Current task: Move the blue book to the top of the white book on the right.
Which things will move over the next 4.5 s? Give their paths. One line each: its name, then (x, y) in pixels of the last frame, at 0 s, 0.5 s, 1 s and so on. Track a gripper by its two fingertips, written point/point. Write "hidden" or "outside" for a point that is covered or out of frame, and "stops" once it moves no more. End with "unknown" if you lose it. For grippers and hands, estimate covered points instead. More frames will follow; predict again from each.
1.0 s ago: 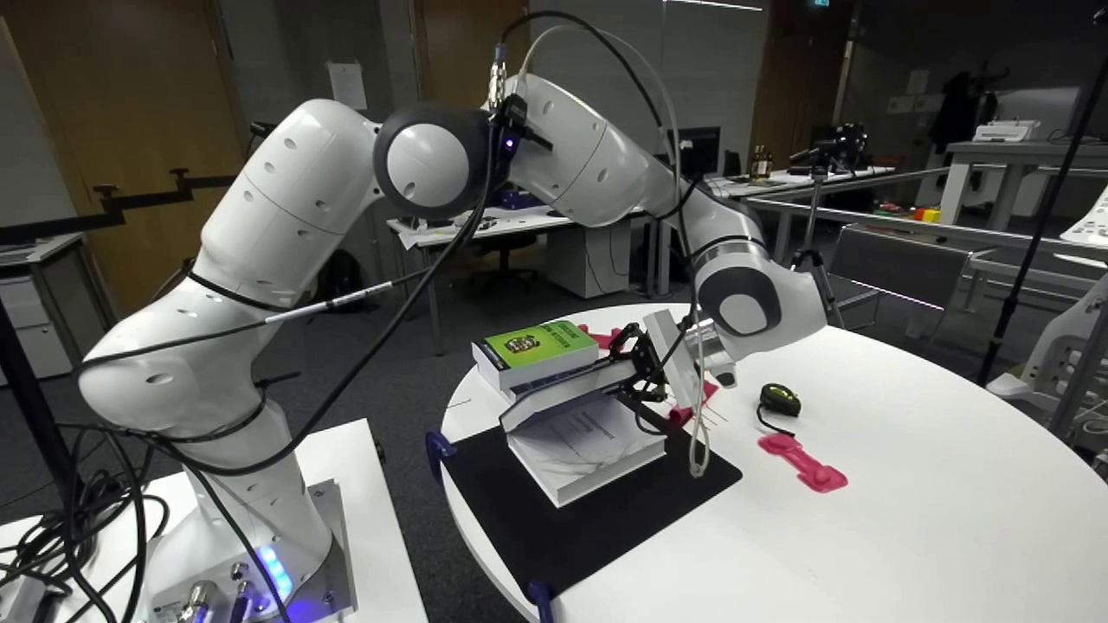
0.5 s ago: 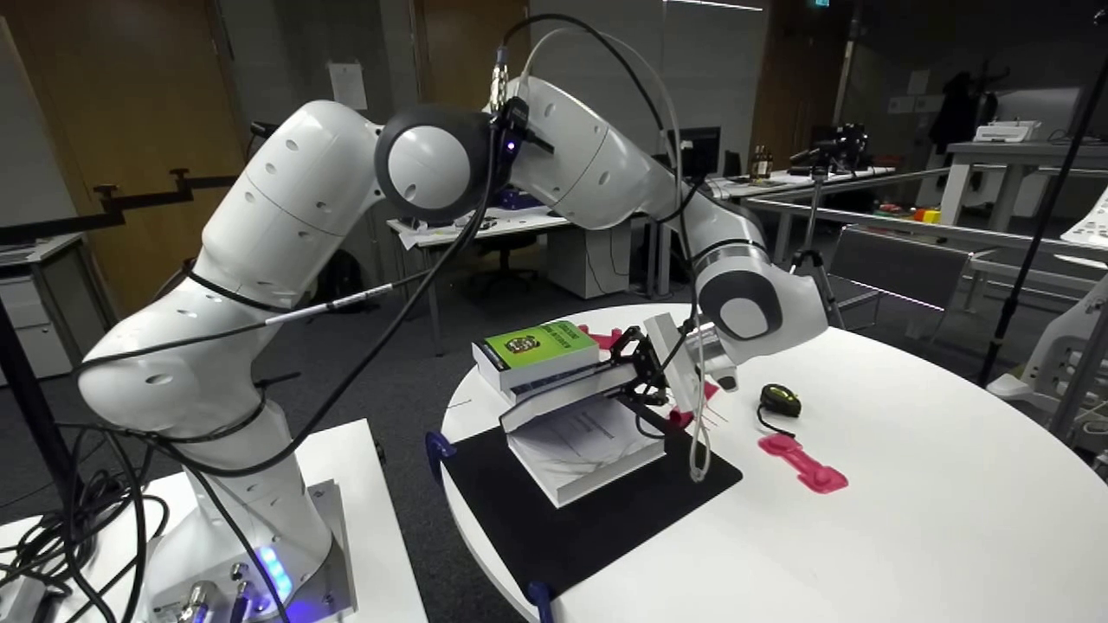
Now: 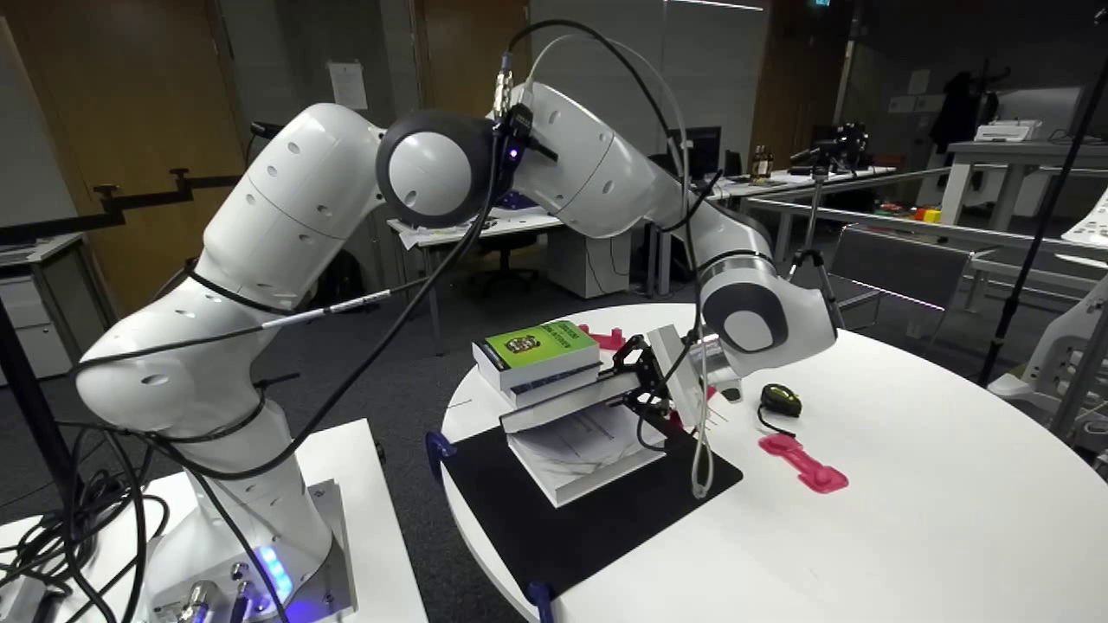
blue book: (573, 395) (577, 401) (582, 407) (589, 424) (594, 436) stops
gripper: (606, 404)/(598, 383) (608, 407)/(600, 386) (620, 420)/(611, 398) (643, 439)/(620, 390) (666, 430)/(637, 382) (658, 400)/(620, 362) (619, 375)/(578, 352) (585, 358)/(543, 342) (579, 349)/(536, 336) (578, 350)/(535, 337)

